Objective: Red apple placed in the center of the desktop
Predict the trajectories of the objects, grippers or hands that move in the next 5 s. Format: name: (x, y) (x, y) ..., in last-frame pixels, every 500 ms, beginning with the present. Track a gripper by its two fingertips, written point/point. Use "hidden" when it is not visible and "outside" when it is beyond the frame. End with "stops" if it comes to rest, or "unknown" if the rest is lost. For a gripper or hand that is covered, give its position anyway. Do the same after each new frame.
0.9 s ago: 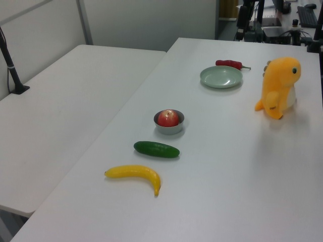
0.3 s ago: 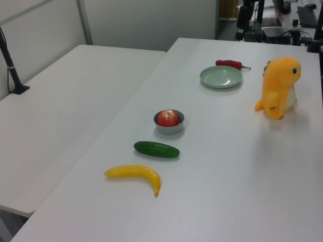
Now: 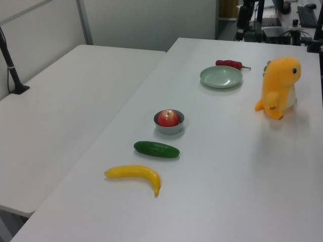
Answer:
red apple: (168, 120) (168, 120) (168, 120) (168, 120) (168, 120) (168, 120) (169, 120) (169, 118) (168, 110) (178, 92) (207, 83)
gripper: (244, 32)/(239, 39) (242, 38)/(237, 46) (220, 54)/(213, 63) (181, 80)/(171, 88) (171, 103)/(161, 113) (170, 109)/(161, 119) (171, 110)/(163, 121) (169, 110)/(163, 120) (167, 103)/(161, 112) (173, 84)/(166, 93) (207, 73)/(203, 82)

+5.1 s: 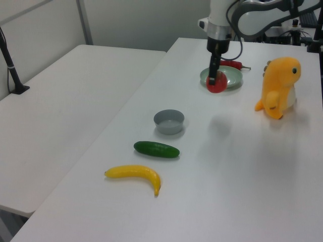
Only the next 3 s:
red apple: (217, 82) (234, 96) (233, 105) (232, 108) (235, 107) stops
gripper: (214, 74)/(211, 84) (230, 89)/(229, 99) (230, 98)/(229, 108) (228, 100)/(228, 109) (230, 97)/(228, 110) (228, 78)/(225, 91) (234, 43)/(226, 52)

